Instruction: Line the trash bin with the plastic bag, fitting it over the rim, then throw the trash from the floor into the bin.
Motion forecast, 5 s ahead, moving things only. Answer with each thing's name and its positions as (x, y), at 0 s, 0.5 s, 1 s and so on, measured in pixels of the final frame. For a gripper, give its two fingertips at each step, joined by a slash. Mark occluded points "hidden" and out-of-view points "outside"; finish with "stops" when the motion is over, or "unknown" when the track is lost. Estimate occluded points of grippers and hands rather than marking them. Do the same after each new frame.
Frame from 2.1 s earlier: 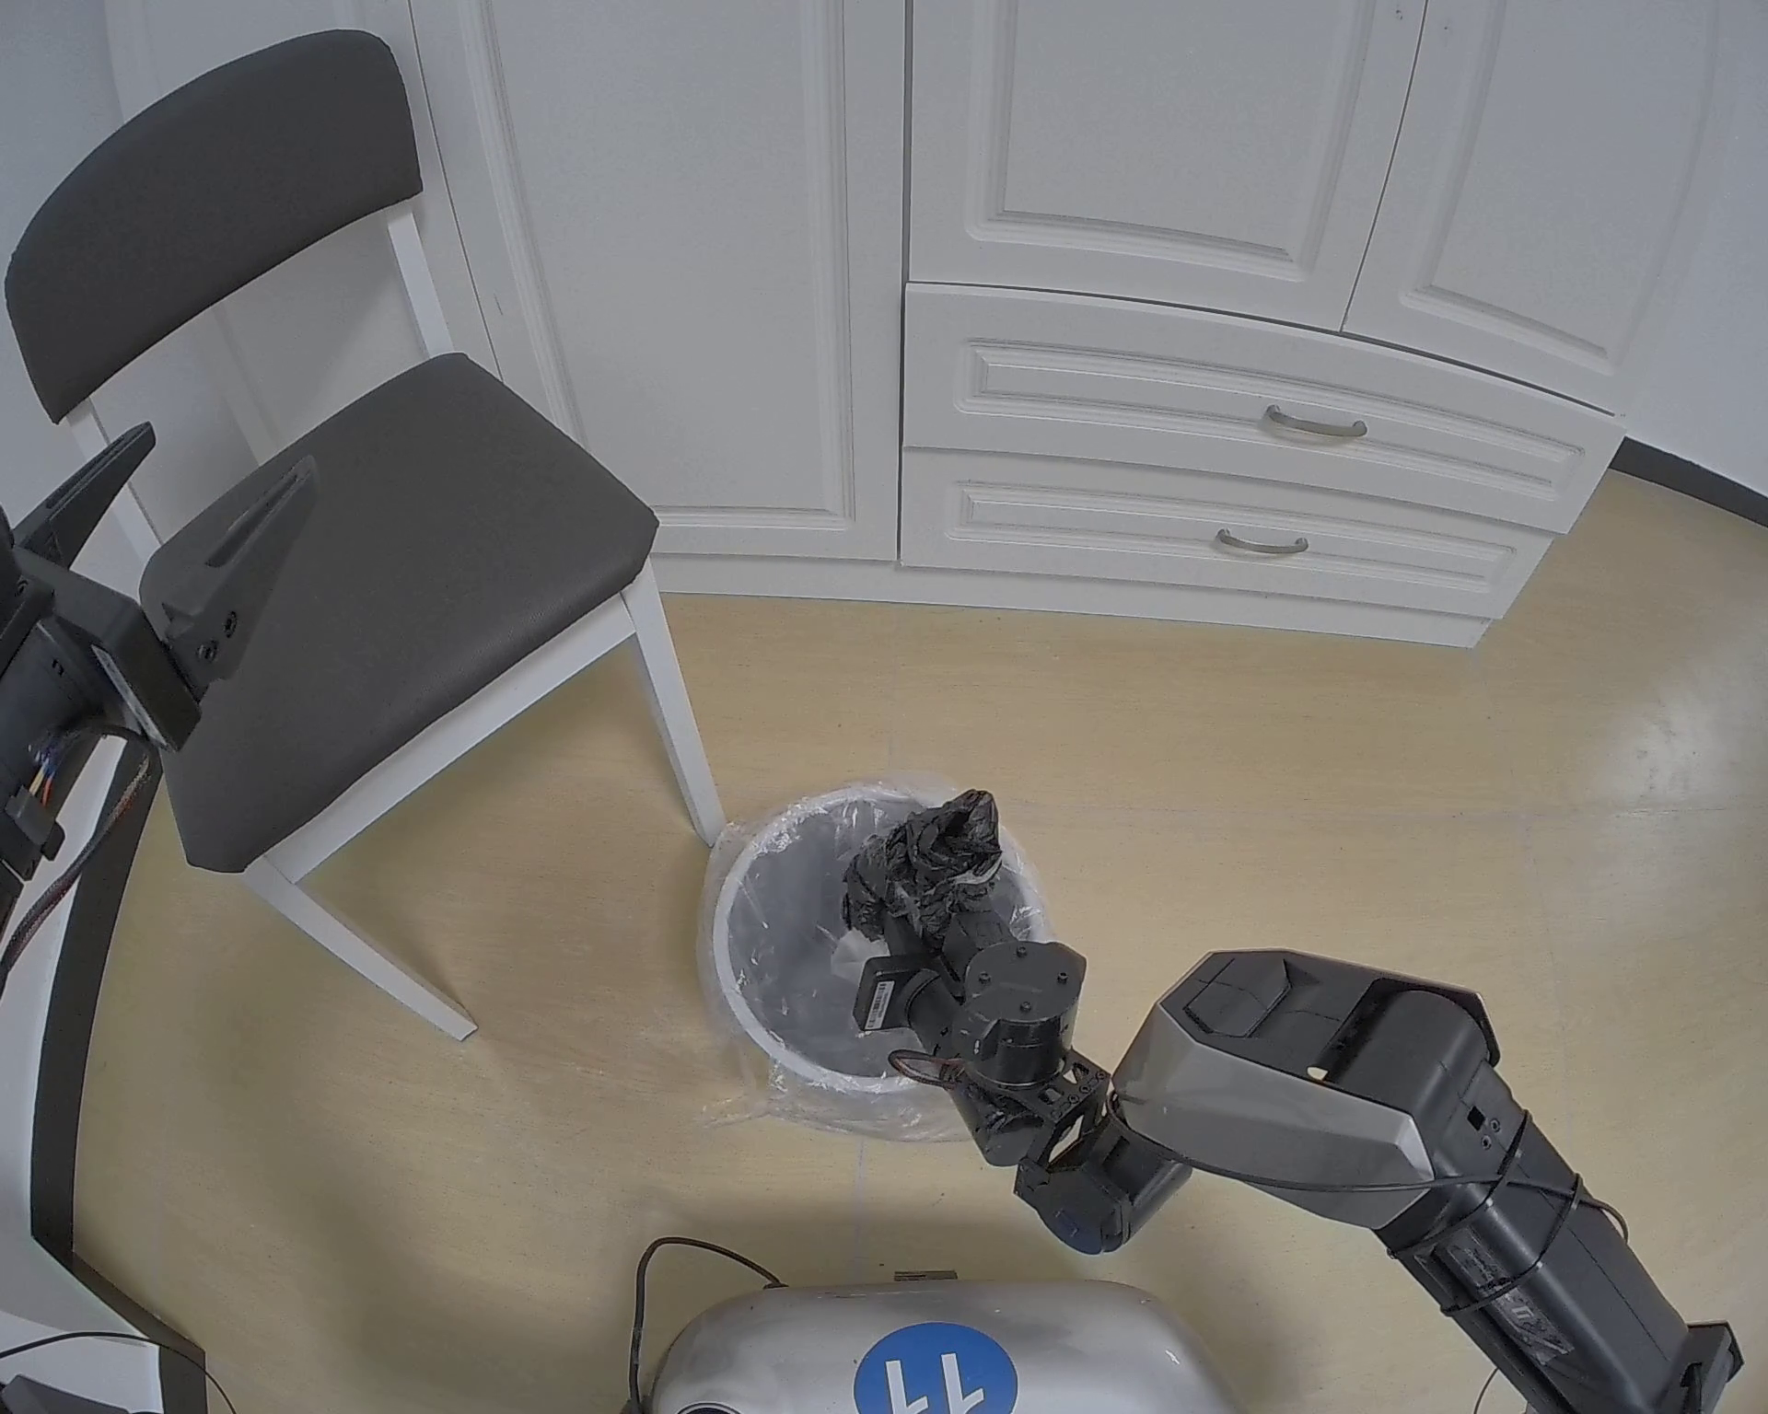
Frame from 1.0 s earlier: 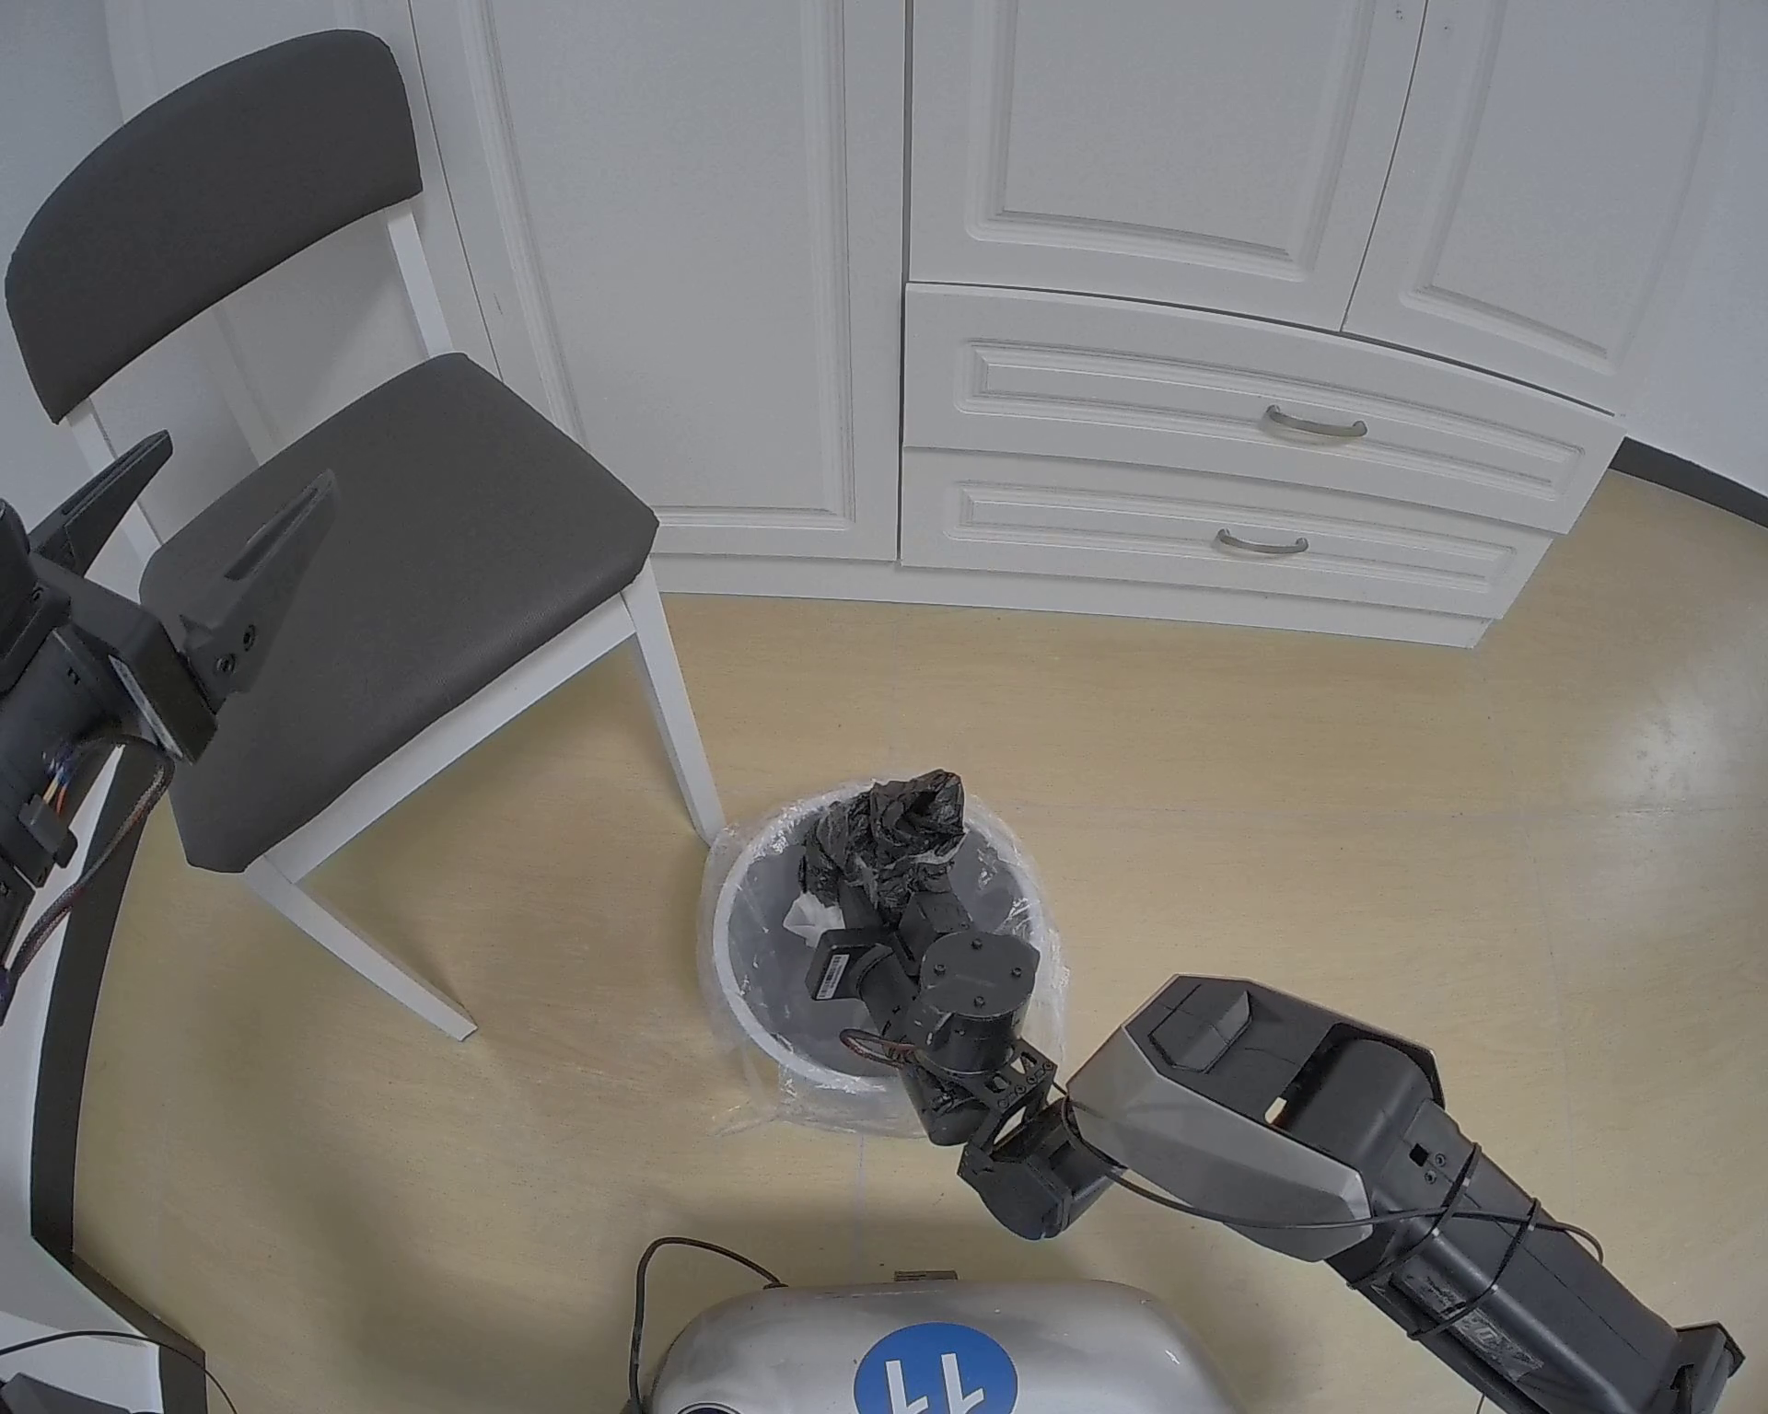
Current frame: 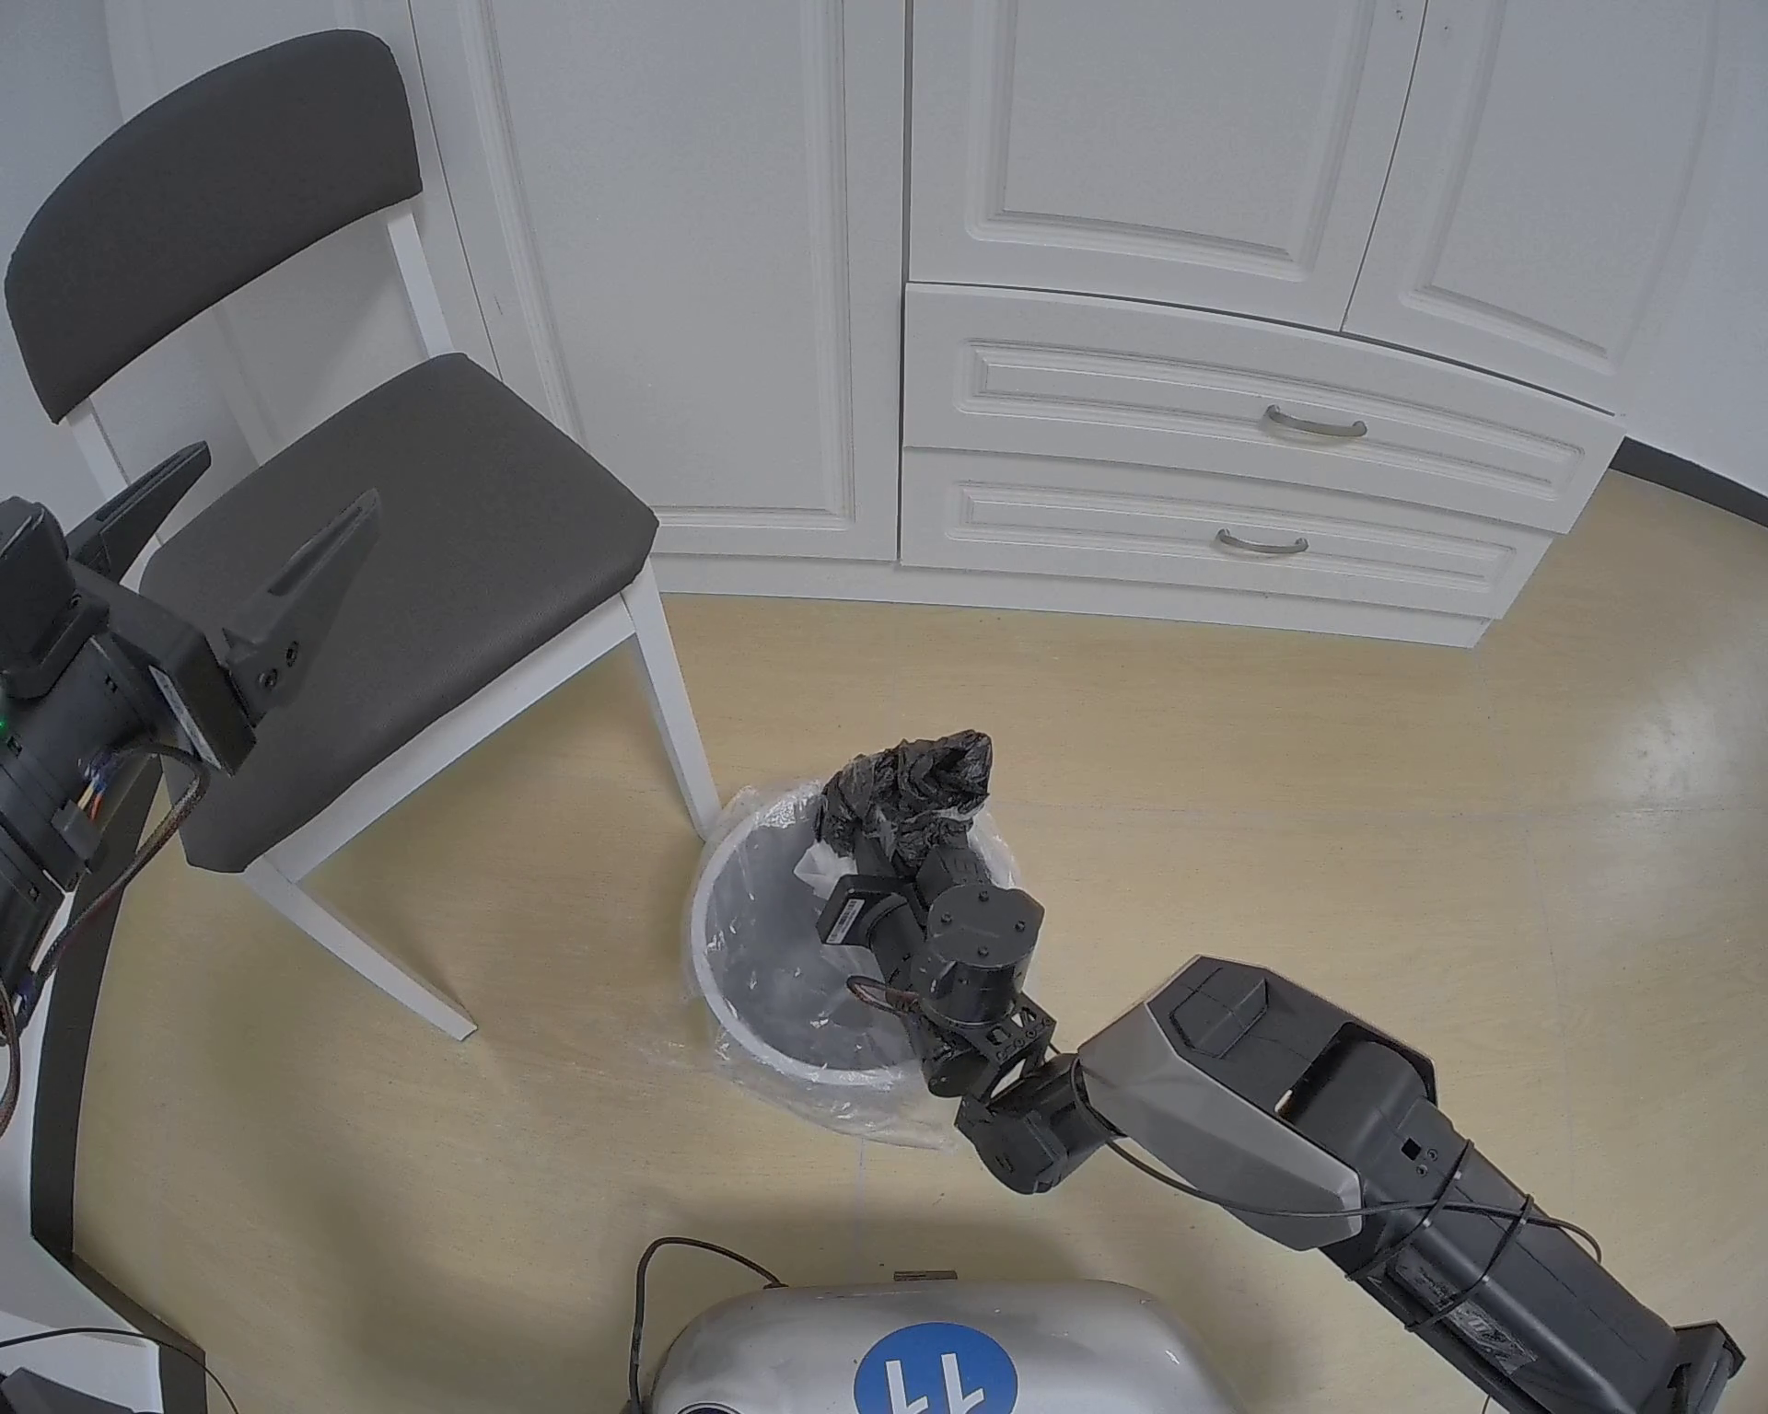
crumpled black plastic bag: (903, 795) (826, 868) (839, 831) (858, 785) (877, 740) (897, 695) (916, 650) (864, 780) (840, 851) (844, 865) (853, 869)
white tissue: (831, 864) (756, 950) (767, 923) (785, 888) (802, 853) (819, 818) (836, 783) (799, 904) (790, 955) stops
robot's right gripper: (862, 830)/(872, 831) (787, 908)/(798, 908) (771, 915)/(781, 915) (821, 873)/(832, 872) (828, 870)/(839, 868) (835, 728)/(849, 724) (864, 660)/(879, 657) (814, 845)/(826, 840) (807, 905)/(818, 901) (837, 876)/(847, 874) (832, 901)/(842, 899)

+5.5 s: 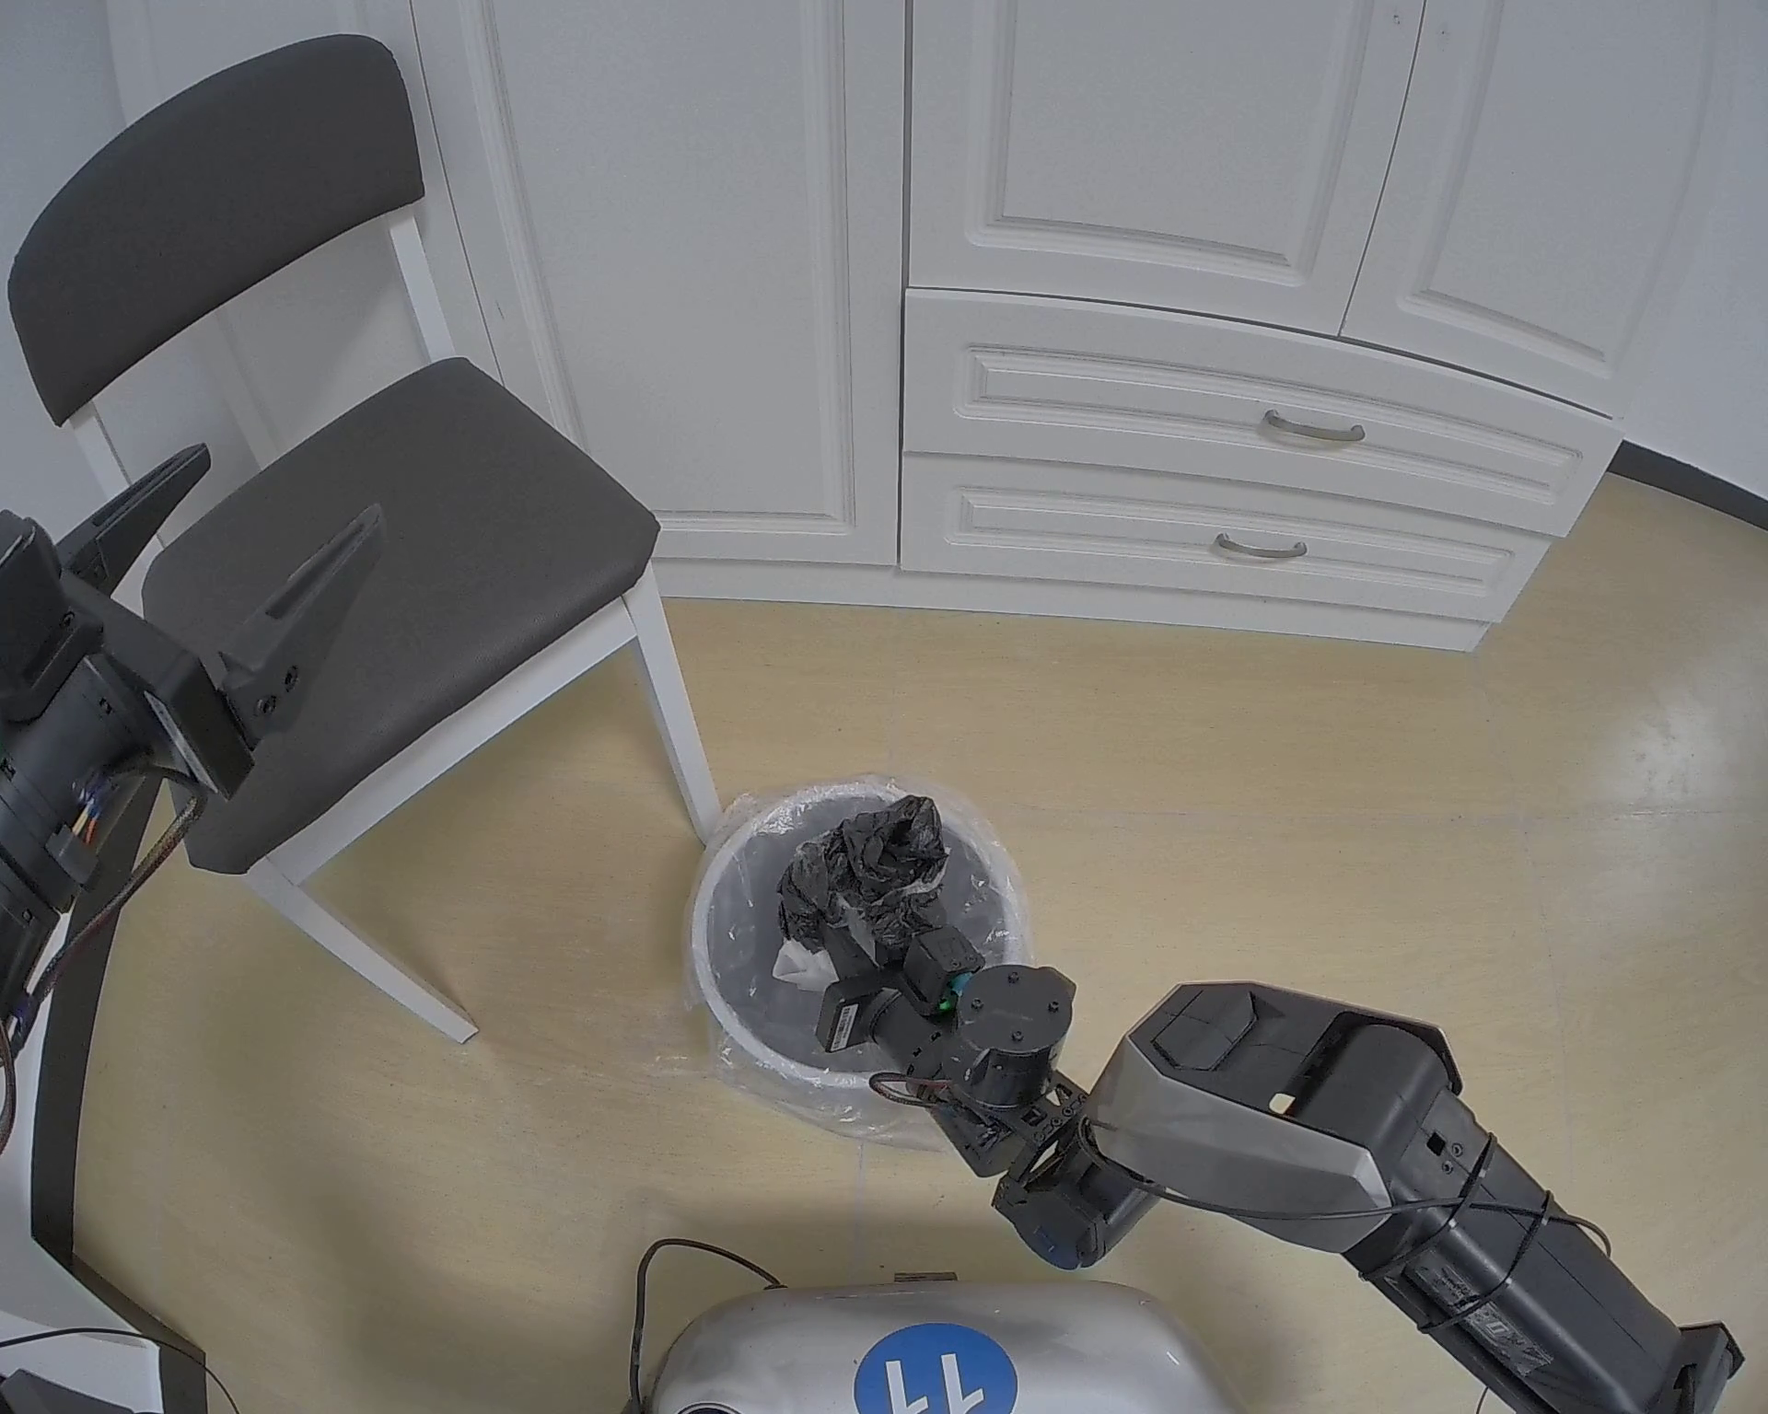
crumpled black plastic bag: (862, 873) (848, 897) (834, 922) (826, 936) stops
robot's left gripper: (203, 458)/(369, 517) (202, 457)/(369, 516) (214, 469)/(382, 533) (266, 507)/(439, 586) (357, 585)/(532, 668) (409, 627)/(579, 711) (411, 634)/(579, 707) (470, 742)/(623, 771) (568, 821)/(705, 833) (546, 785)/(696, 799) (328, 671)/(481, 663)
robot's right gripper: (828, 917)/(849, 912) (777, 918)/(899, 889) (795, 900)/(925, 865) (928, 888)/(1068, 812) (1096, 946)/(1231, 850) (1141, 906)/(1282, 831) (1169, 948)/(1311, 895) (1201, 877)/(1343, 885) (1196, 809)/(1337, 840) (1297, 845)/(1438, 848) (1592, 766)/(1706, 742)

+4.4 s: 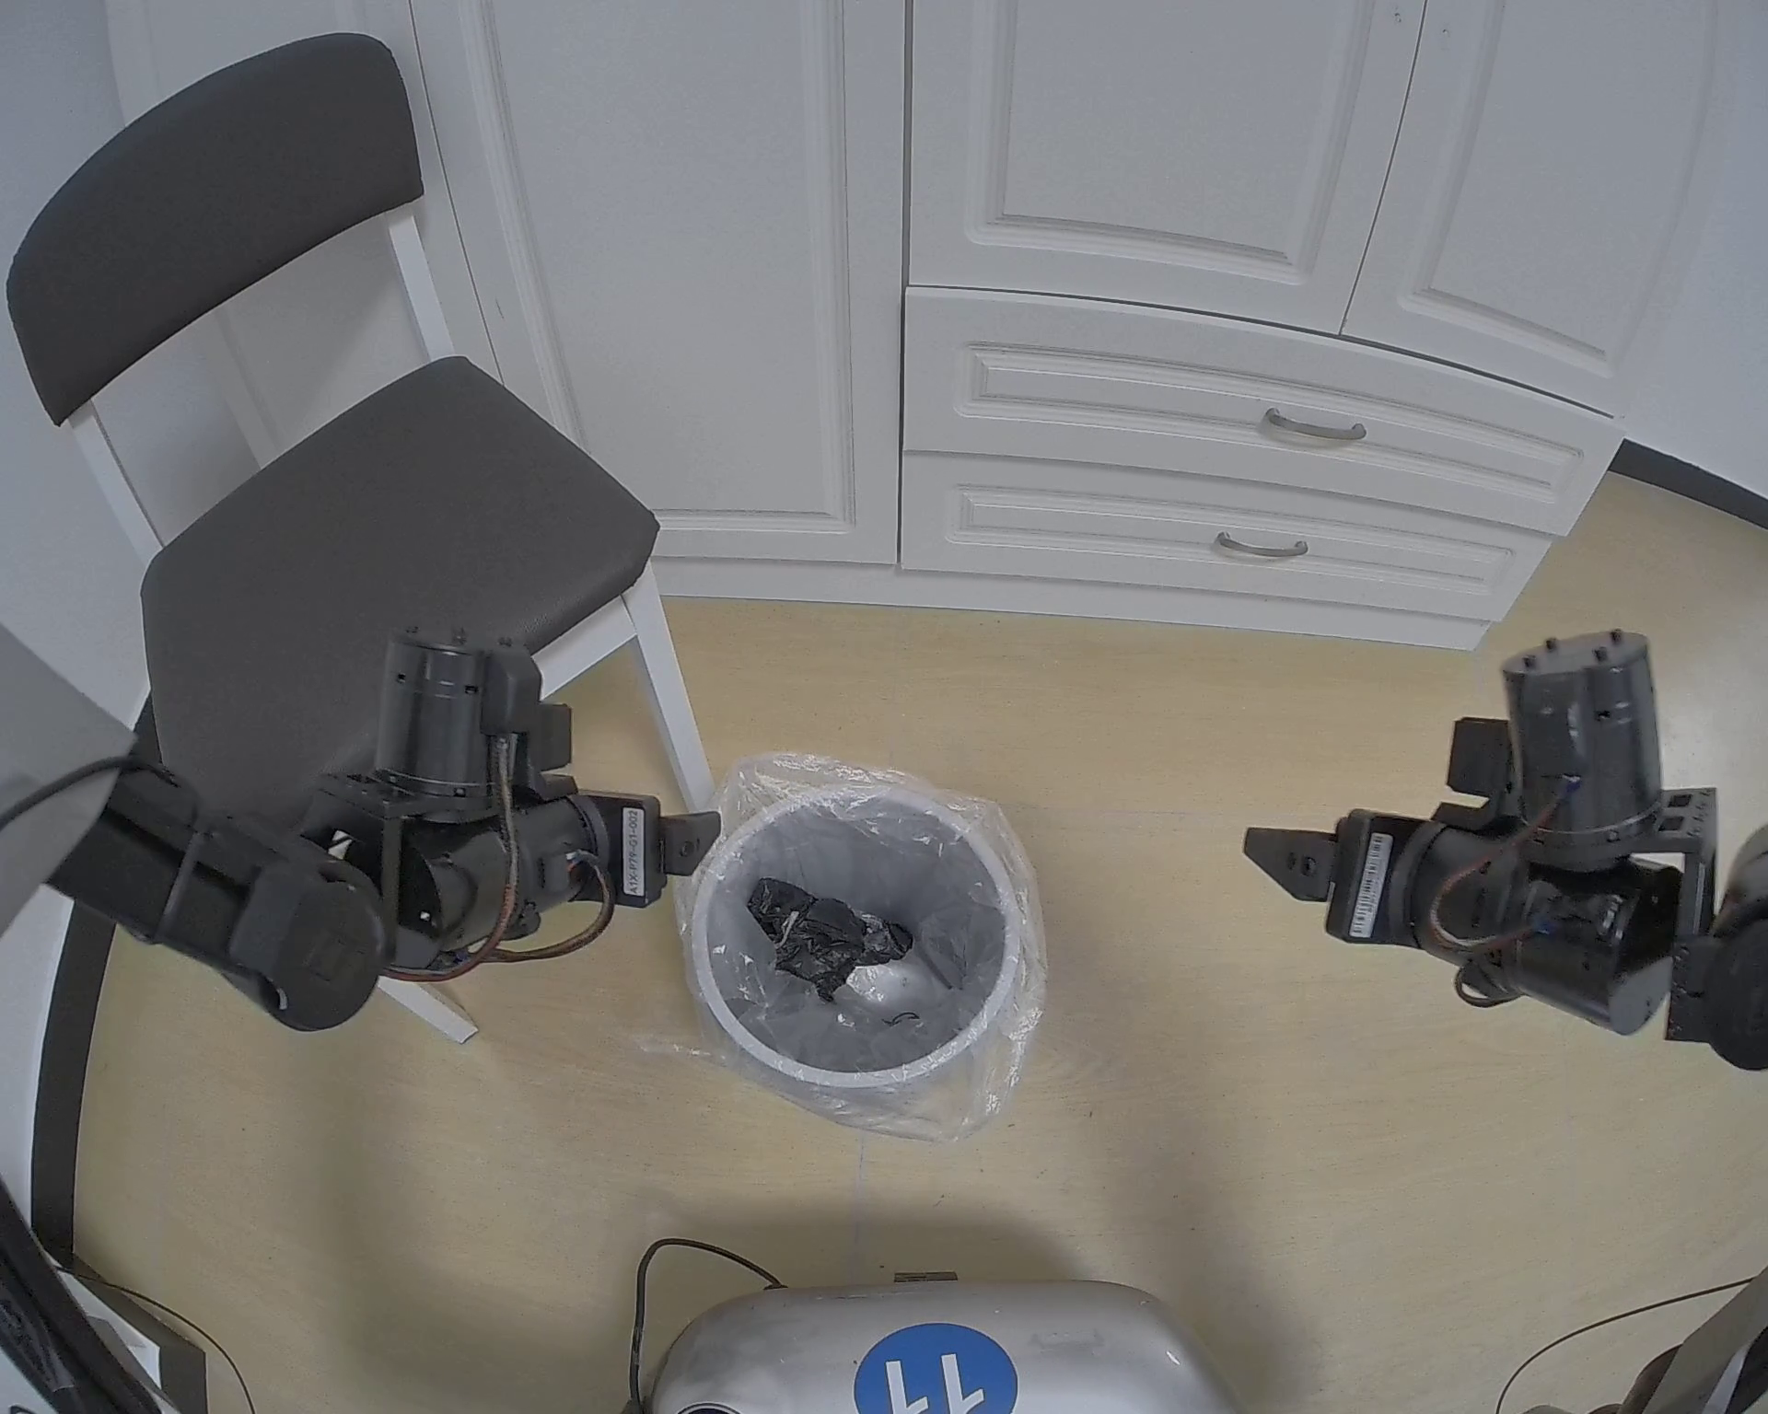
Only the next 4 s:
robot's left gripper: (566, 806)/(711, 820) (386, 696)/(541, 694) (120, 610)/(254, 591) outside outside outside/(11, 1119) (49, 1174)/(166, 1218) (49, 1172)/(163, 1216) (79, 1186)/(207, 1253)
robot's right gripper: (1257, 838)/(1399, 855) (1531, 791)/(1653, 756) outside outside outside outside (1726, 1121)/outside (1672, 1176)/(1762, 1118) (1636, 1214)/(1734, 1146)

